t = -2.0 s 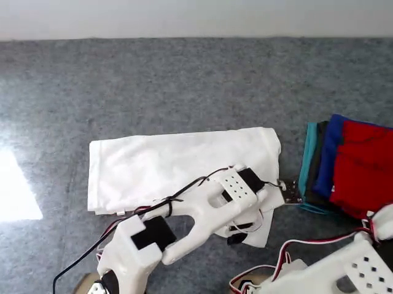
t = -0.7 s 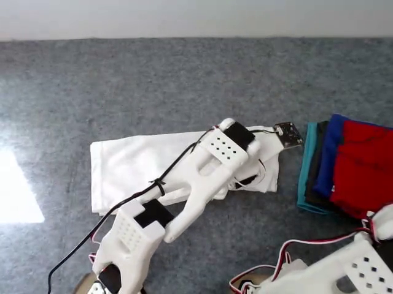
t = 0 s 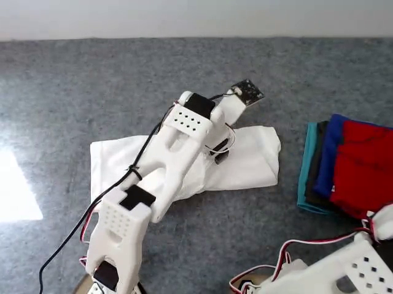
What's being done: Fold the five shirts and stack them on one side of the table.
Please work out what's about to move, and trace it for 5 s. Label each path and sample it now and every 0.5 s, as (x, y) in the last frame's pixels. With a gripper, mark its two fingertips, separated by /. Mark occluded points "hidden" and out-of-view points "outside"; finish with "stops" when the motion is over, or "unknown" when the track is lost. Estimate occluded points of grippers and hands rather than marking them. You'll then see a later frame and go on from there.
white shirt: (183, 168) (181, 168) (181, 168) (181, 168) (181, 168) (181, 168) (181, 168) (176, 166) (168, 162) (160, 159) (192, 156)
left gripper: (206, 159)/(211, 164) (194, 162)/(201, 167) (193, 160)/(206, 171) (187, 152)/(202, 162) (145, 154)/(166, 161) (92, 171)/(117, 174) (85, 181)/(109, 182) (92, 172)/(112, 172) (101, 153)/(113, 153) (110, 134)/(114, 135) (188, 135)/(191, 137)

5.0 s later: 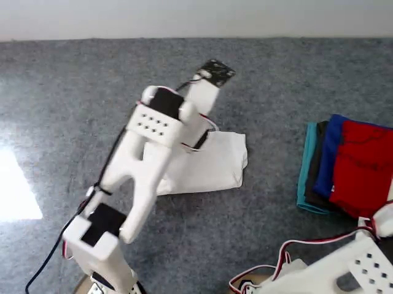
white shirt: (192, 156) (200, 156) (197, 159) stops
left gripper: (188, 135)/(191, 137) (225, 136)/(228, 138) (218, 130)/(226, 136) (223, 136)/(231, 142) (228, 142)/(236, 149) (230, 152)/(237, 159) (225, 167)/(234, 176) (236, 180)/(244, 190) (221, 158)/(230, 167) (116, 138)/(131, 142) (64, 162)/(80, 160)
right gripper: (377, 229)/(381, 233) (373, 229)/(376, 233) (373, 229)/(376, 233) (373, 229)/(376, 233) (373, 229)/(376, 233) (373, 229)/(376, 233) (373, 229)/(376, 233) (372, 228)/(375, 232) (357, 222)/(361, 225) (300, 199)/(308, 199) (235, 168)/(253, 165)

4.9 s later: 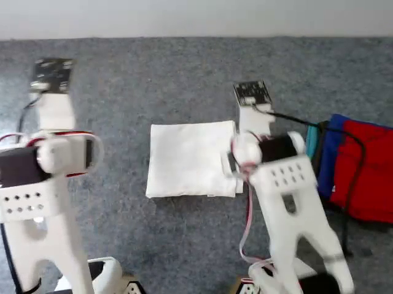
white shirt: (197, 159) (197, 159) (198, 159) (206, 156) (233, 144) (237, 140) (237, 139) (237, 139) (237, 139) (242, 140) (288, 135)
left gripper: (66, 160)/(82, 159) (49, 169)/(65, 166) (37, 175)/(52, 171) (37, 175)/(52, 171) (37, 175)/(52, 171) (37, 175)/(52, 171) (37, 175)/(52, 172) (37, 175)/(52, 173) (37, 175)/(52, 173) (37, 175)/(52, 173) (39, 177)/(55, 175)
right gripper: (236, 170)/(254, 166) (223, 160)/(245, 156) (214, 154)/(237, 150) (224, 150)/(236, 147) (249, 132)/(252, 126) (250, 123)/(264, 117) (247, 124)/(267, 124) (244, 132)/(266, 140) (240, 139)/(256, 145) (244, 141)/(252, 144) (286, 135)/(291, 136)

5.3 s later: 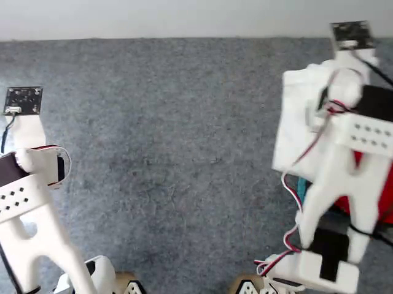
white shirt: (329, 127) (372, 154) (378, 166) stops
left gripper: (42, 178)/(56, 176) (47, 181)/(61, 179) (47, 181)/(61, 179) (48, 186)/(62, 184) (54, 184)/(67, 181) (76, 172)/(85, 169) (113, 175)/(121, 173) (122, 183)/(127, 183) (123, 192)/(127, 192) (123, 199)/(128, 199) (123, 200)/(128, 200)
right gripper: (322, 129)/(327, 129) (374, 152)/(378, 154) (383, 167)/(389, 170) (374, 159)/(385, 169) (333, 167)/(345, 174) (285, 189)/(291, 191) (259, 193)/(264, 193) (250, 204)/(255, 203) (247, 214)/(251, 213) stops

